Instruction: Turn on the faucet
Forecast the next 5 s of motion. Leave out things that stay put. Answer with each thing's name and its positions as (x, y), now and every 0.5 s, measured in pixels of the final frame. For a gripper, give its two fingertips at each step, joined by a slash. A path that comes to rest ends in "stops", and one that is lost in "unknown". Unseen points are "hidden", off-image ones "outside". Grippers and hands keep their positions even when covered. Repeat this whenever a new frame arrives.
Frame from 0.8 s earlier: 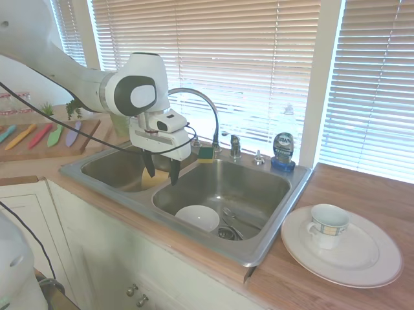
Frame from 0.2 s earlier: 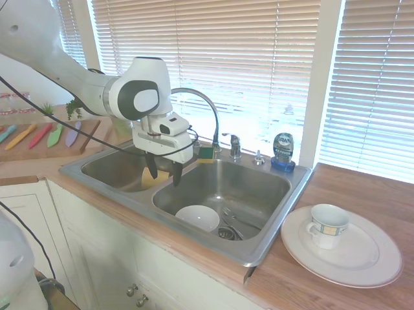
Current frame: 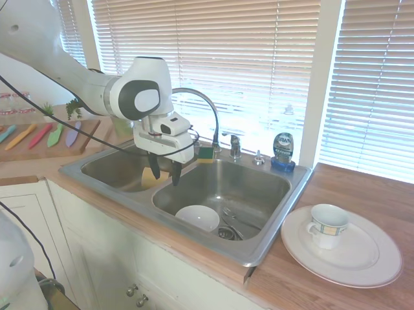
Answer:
gripper: (179, 186)/(159, 178) (174, 184)/(165, 180) (174, 178)/(172, 177) (193, 161)/(193, 161) (213, 149)/(213, 149) (225, 147)/(225, 147) (228, 137)/(228, 137) (231, 126)/(231, 126) (229, 129)/(229, 129) (223, 146)/(223, 146) (209, 151)/(209, 151)

